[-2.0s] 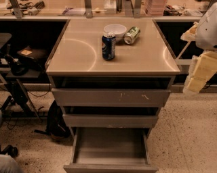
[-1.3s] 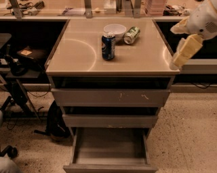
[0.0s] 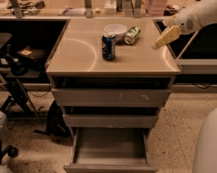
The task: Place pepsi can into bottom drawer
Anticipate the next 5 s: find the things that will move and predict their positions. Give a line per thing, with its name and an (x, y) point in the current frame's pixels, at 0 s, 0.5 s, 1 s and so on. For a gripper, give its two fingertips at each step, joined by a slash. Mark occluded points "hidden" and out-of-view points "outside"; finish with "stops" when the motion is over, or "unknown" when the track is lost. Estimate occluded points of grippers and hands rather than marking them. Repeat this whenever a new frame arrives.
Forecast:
blue pepsi can: (108, 46) (108, 46) (108, 46) (108, 46) (108, 46) (108, 46) (108, 46) (108, 47) (107, 47) (109, 46) (114, 40)
robot gripper with yellow fingers: (154, 48)/(163, 23) (149, 37)/(165, 15) (139, 43)/(150, 23) (122, 51)/(127, 32) (115, 52)/(120, 34) (114, 52)/(118, 34) (110, 54)/(114, 35) (106, 51)/(110, 39) (105, 50)/(109, 41) (107, 47)/(111, 38) (112, 42)/(116, 31)

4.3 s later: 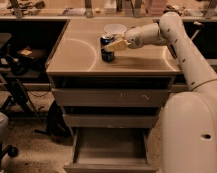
blue pepsi can: (107, 48) (112, 42) (112, 26) (109, 7) (117, 9) (130, 22) (143, 35) (142, 38) (145, 56) (159, 98) (166, 118)
robot gripper with yellow fingers: (105, 49)/(109, 41) (110, 43)/(114, 34) outside outside outside outside (134, 47)/(144, 25) (134, 49)/(143, 27) (137, 67)/(146, 46) (150, 107)/(161, 89) (158, 127)/(169, 110)

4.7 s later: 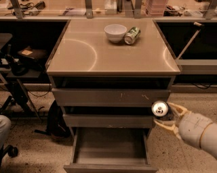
blue pepsi can: (162, 111) (168, 121) (167, 126) (160, 131) (148, 142) (140, 149) (138, 149) (135, 149) (134, 147) (132, 147) (125, 151)
robot gripper with yellow fingers: (154, 120)/(165, 103) (160, 130)/(171, 113) (159, 134)/(170, 119) (153, 138)/(163, 125) (142, 146)/(150, 135) (134, 151)/(141, 143) (133, 151)/(139, 143) (130, 150)/(136, 144) (130, 148)/(135, 143) (129, 148)/(134, 142) (122, 151)/(127, 146)

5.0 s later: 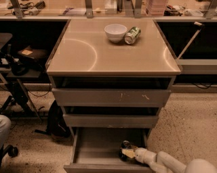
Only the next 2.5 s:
blue pepsi can: (125, 151) (125, 150) (125, 150) (126, 148) (127, 145) (128, 141)
robot gripper with yellow fingers: (122, 151)/(127, 146) (123, 151)/(128, 146) (123, 150)/(128, 145) (124, 150)/(130, 145) (127, 151)/(135, 143) (130, 152)/(141, 142)

